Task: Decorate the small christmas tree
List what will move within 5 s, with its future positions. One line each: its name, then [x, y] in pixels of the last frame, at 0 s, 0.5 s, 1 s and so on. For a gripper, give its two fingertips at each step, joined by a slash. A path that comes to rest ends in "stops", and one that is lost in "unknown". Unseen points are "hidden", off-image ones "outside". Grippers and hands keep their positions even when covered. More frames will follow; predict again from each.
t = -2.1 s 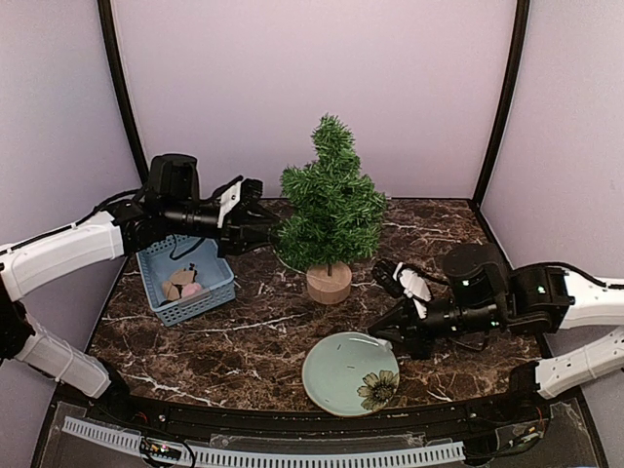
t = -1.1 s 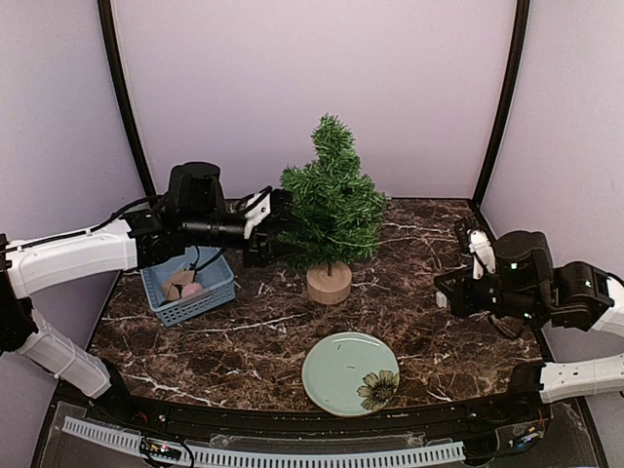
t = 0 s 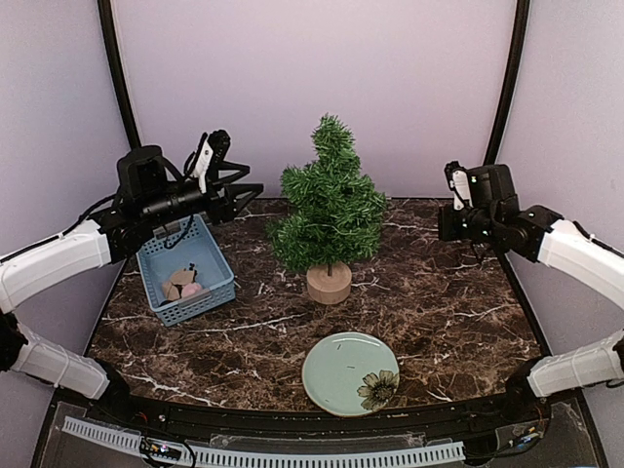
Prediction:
wire string lights with small battery box: [390, 222] [380, 215] [374, 200] [362, 180] [359, 180] hidden hidden hidden hidden hidden hidden
robot's left gripper: [249, 170]/[261, 188] [231, 139]/[243, 144] [257, 140]/[264, 147] [281, 150]/[285, 161] [308, 164]/[311, 178] [323, 164]/[324, 179] [328, 169]/[328, 181] [329, 169]/[328, 173] [325, 171]/[325, 171] [315, 169]/[314, 178] [312, 156]/[313, 171]
robot's right gripper: [441, 216]/[442, 216] [413, 190]/[414, 189] [388, 173]/[389, 172] [359, 156]/[359, 155] [349, 154]/[349, 154] [340, 166]/[340, 165] [335, 164]/[335, 164] [334, 164]/[335, 164] [335, 163]/[336, 161] [342, 158]/[342, 158] [353, 152]/[353, 152]

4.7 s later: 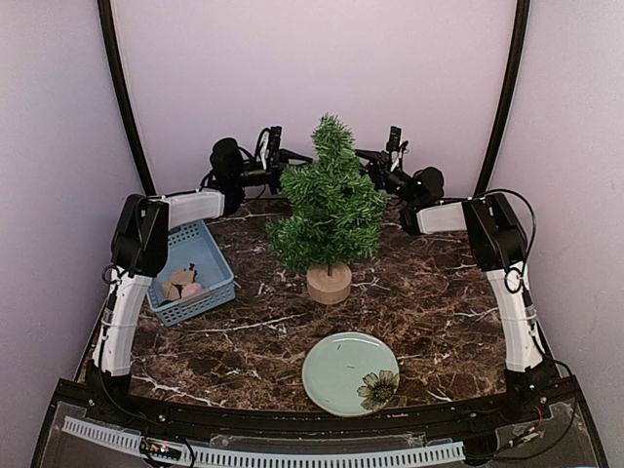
wire string lights with small battery box: hidden hidden hidden hidden hidden hidden hidden [336, 171] [343, 176] [356, 184] [366, 189]
robot's left gripper: [313, 163]/[313, 172] [316, 158]/[317, 173] [328, 147]/[329, 167] [334, 161]/[334, 180] [336, 156]/[336, 174] [336, 163]/[335, 177] [329, 174]/[329, 174] [314, 165]/[314, 165] [310, 146]/[310, 146] [309, 139]/[310, 145] [303, 138]/[307, 149]
robot's right gripper: [349, 153]/[349, 153] [354, 148]/[354, 147] [346, 146]/[346, 145] [341, 144]/[341, 144] [339, 143]/[339, 143] [334, 149]/[334, 149] [327, 154]/[327, 153] [326, 163]/[327, 154] [329, 166]/[330, 152] [334, 160]/[335, 153] [347, 156]/[350, 145]

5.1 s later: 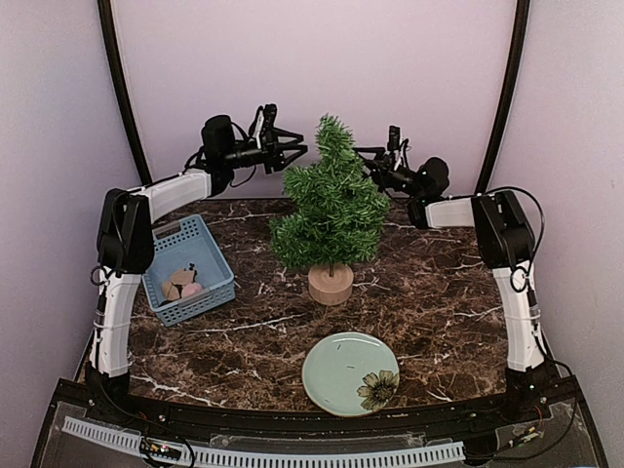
wire string lights with small battery box: [369, 190] [376, 200] [383, 216] [386, 243] [382, 275] [380, 278] [380, 278] [380, 278] [381, 273] [386, 258] [396, 222]
robot's left gripper: [303, 140]/[306, 150] [303, 147]/[306, 157] [301, 146]/[305, 156] [301, 150]/[305, 161] [301, 154]/[305, 164] [300, 150]/[303, 161] stops
robot's right gripper: [351, 161]/[354, 151] [363, 176]/[367, 167] [372, 200]/[379, 191] [379, 222]/[391, 214] [372, 249]/[384, 241] [375, 267]/[390, 259] [383, 282]/[398, 277] [380, 284]/[390, 279] [381, 285]/[384, 283] [386, 271]/[389, 269] [404, 219]/[407, 218]

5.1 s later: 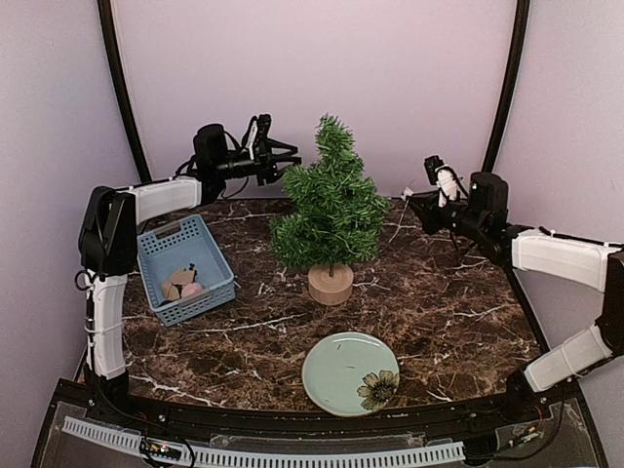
wire string lights with small battery box: [400, 210] [388, 181] [366, 177] [359, 187] stops
tan burlap bow: [177, 283] [177, 283] [177, 283] [177, 283] [177, 283] [177, 283] [177, 283] [177, 283] [176, 284] [193, 263] [211, 241]
robot's left gripper: [296, 151]/[299, 162] [294, 146]/[297, 157] [298, 132]/[299, 147] [299, 136]/[300, 149] [283, 143]/[291, 152] [208, 155]/[234, 151] [166, 252]/[187, 248] [155, 279]/[173, 278] [169, 285]/[169, 285] [174, 243]/[174, 243] [205, 240]/[205, 240]
robot's right gripper: [408, 200]/[411, 198] [391, 156]/[394, 154] [361, 153]/[363, 151] [362, 161]/[370, 154] [398, 155]/[411, 152] [407, 198]/[430, 198] [407, 225]/[430, 225] [403, 231]/[426, 230] stops

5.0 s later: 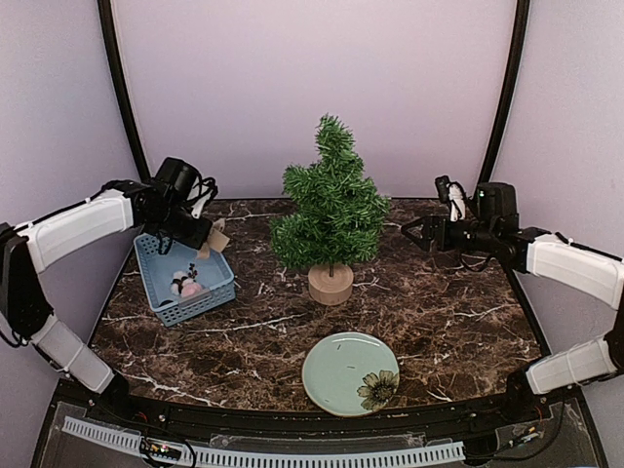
tan burlap bow: [213, 239] [249, 211] [270, 251] [280, 247] [283, 218] [292, 232] [295, 245] [290, 251] [290, 255] [290, 261] [295, 259]
robot's left gripper: [205, 238]/[205, 238] [250, 208]/[250, 208] [261, 237]/[261, 237] [273, 239]/[273, 239] [274, 206]/[274, 207] [283, 234]/[283, 235] [281, 230]/[281, 230] [278, 244]/[278, 244] [280, 249]/[280, 249] [277, 255]/[277, 255] [285, 259]/[285, 259]

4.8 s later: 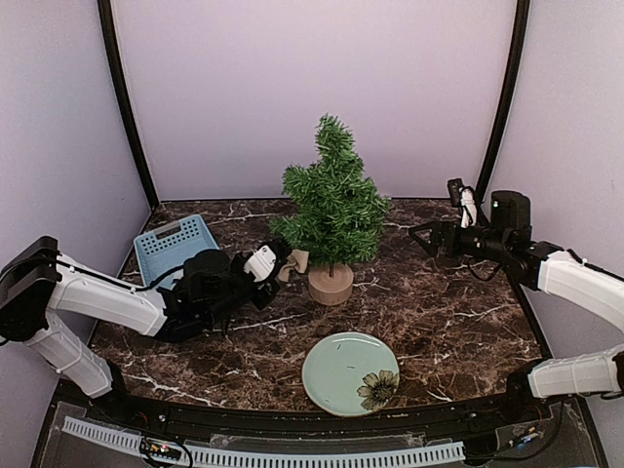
tan burlap bow: [293, 263] [299, 251] [305, 249] stops
pink pom-pom: hidden hidden hidden hidden [192, 292] [192, 292] [192, 292] [192, 292] [189, 278] [208, 223] [264, 182]
robot's left gripper: [284, 260]/[284, 260] [287, 256]/[287, 256] [297, 240]/[297, 241] [284, 233]/[297, 249] [262, 226]/[284, 248] [199, 211]/[223, 214] [172, 264]/[189, 259] [189, 290]/[199, 287] [193, 281]/[193, 281] [190, 213]/[190, 213] [253, 152]/[253, 152]

